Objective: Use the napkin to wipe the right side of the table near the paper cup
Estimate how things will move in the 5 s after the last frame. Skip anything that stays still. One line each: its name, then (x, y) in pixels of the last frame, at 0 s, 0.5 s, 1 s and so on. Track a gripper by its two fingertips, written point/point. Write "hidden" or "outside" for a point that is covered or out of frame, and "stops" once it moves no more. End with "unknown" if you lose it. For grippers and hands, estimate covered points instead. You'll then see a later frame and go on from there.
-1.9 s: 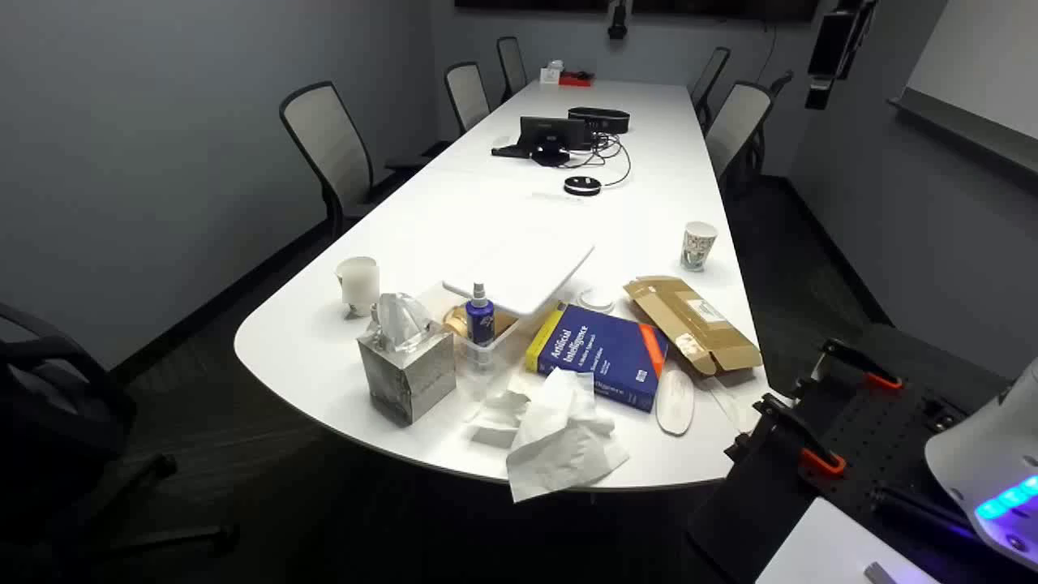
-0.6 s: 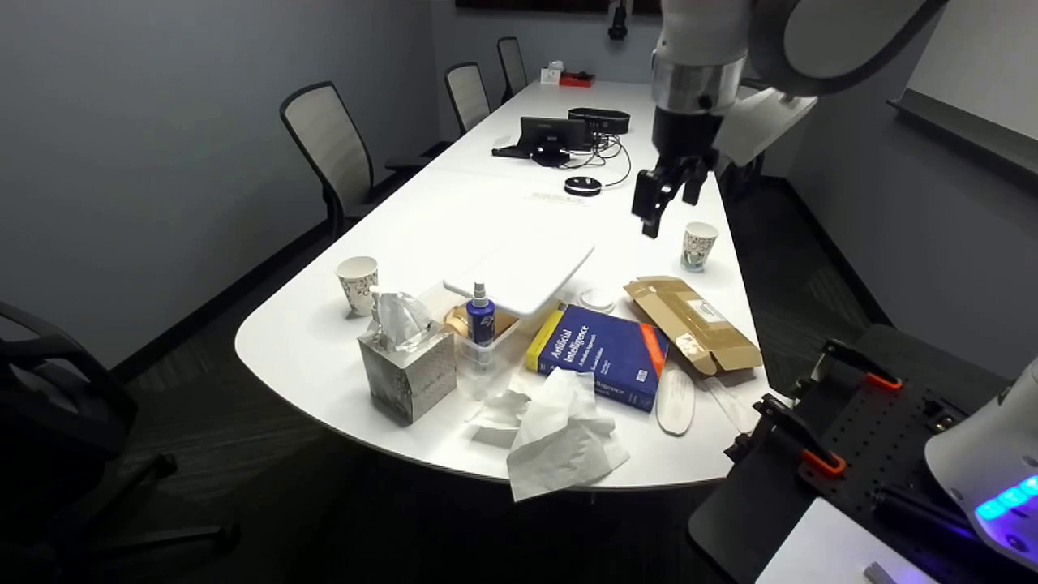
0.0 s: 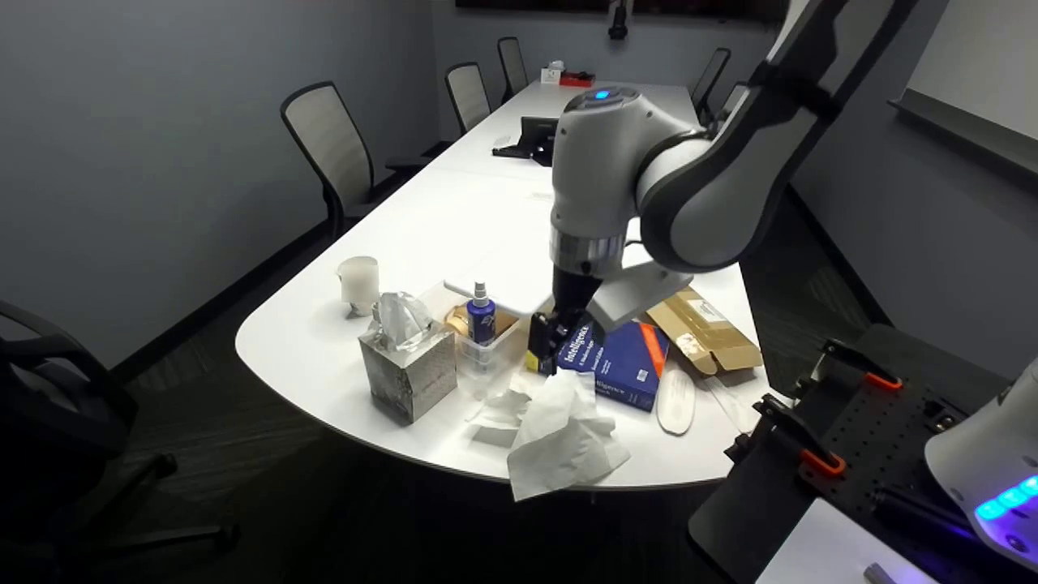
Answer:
white paper napkin: (550, 435) (550, 435) (548, 438) (548, 435) (555, 406) (600, 311) (664, 251) (675, 222) (650, 225) (647, 227) (644, 232)
gripper: (594, 341)/(551, 368) (579, 409)/(535, 437) (560, 415)/(520, 440) (548, 423)/(532, 434) (548, 393)/(543, 397) (596, 298)/(591, 301) (681, 226)/(676, 229) (674, 212)/(670, 215) (645, 217)/(641, 219) stops

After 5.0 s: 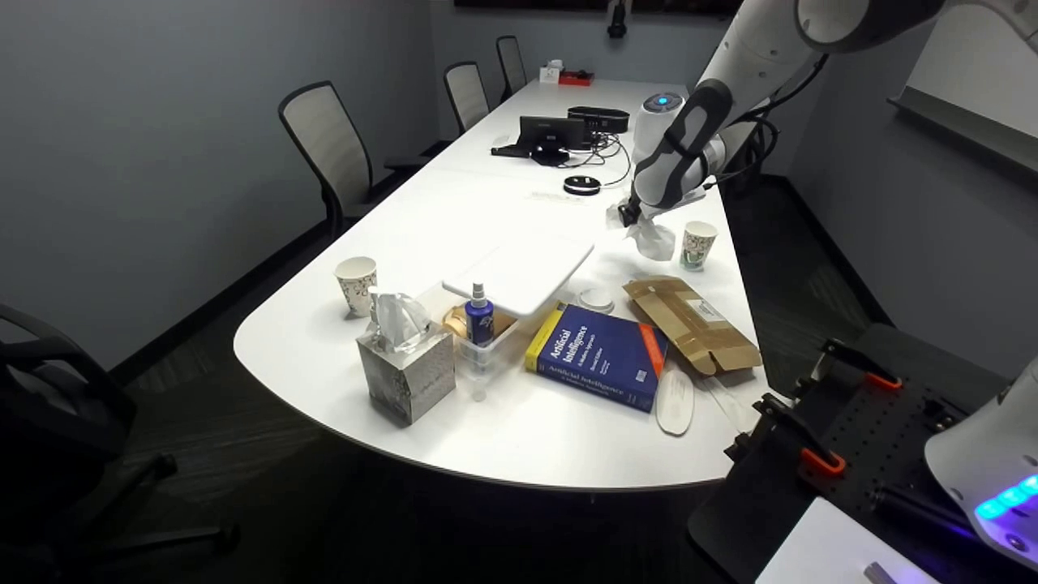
white paper napkin: (644, 232) (636, 253) (616, 255) (624, 259) (631, 262) (638, 266) (641, 262) (632, 258) (607, 253) (582, 247) (595, 265)
gripper: (643, 225)/(639, 226) (635, 250)/(632, 252) (617, 253)/(614, 254) (596, 262)/(593, 263) (611, 272)/(608, 273) (646, 277)/(642, 279) (653, 264)/(650, 266) (640, 255)/(636, 256) (610, 252)/(607, 253) (580, 249)/(576, 249) (587, 271)/(584, 271)

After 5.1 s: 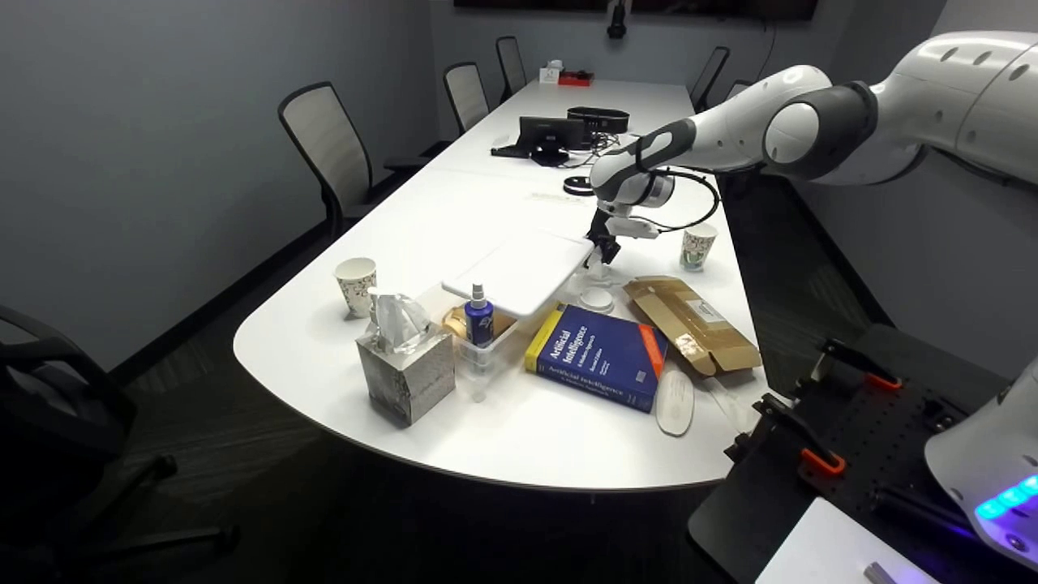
white paper napkin: (597, 268) (620, 271) (647, 268) (628, 261) (609, 262) (608, 249) (606, 214) (600, 192) (584, 201) (584, 207) (579, 219)
gripper: (589, 273)/(586, 273) (626, 279)/(623, 280) (658, 272)/(655, 274) (637, 261)/(634, 263) (614, 269)/(611, 271) (617, 251)/(613, 252) (615, 207)/(612, 209) (601, 194)/(598, 196) (583, 207)/(580, 209) (585, 206)/(582, 209) (576, 216)/(574, 218)

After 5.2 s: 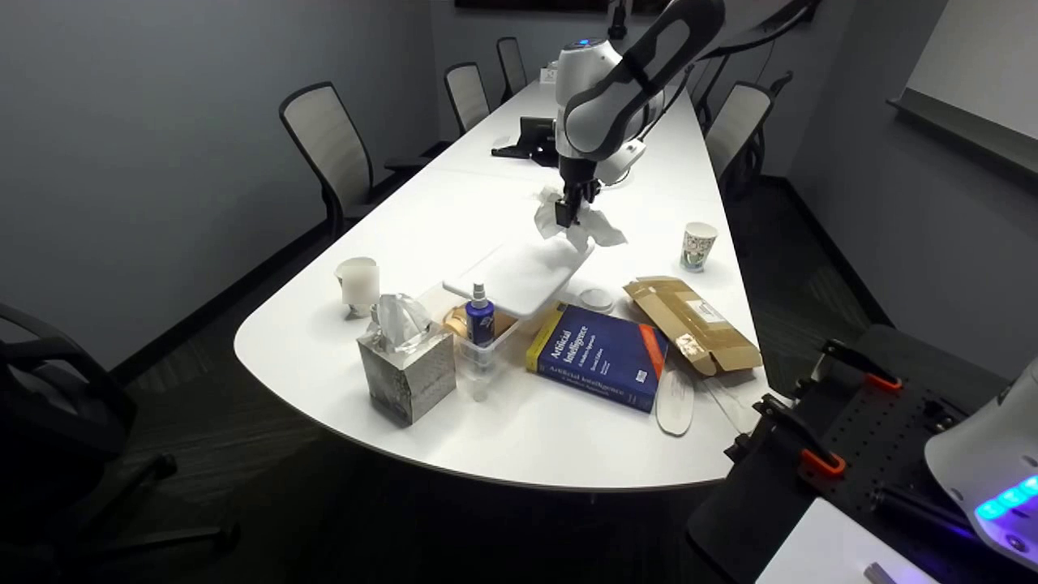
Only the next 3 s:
white paper napkin: (577, 224) (582, 255) (574, 313) (572, 363) (562, 389) (559, 416) (556, 420)
gripper: (576, 223)/(574, 226) (580, 255)/(578, 259) (571, 312)/(569, 317) (570, 363)/(568, 368) (556, 384)/(554, 389) (557, 397)/(552, 410) (552, 353)/(538, 382)

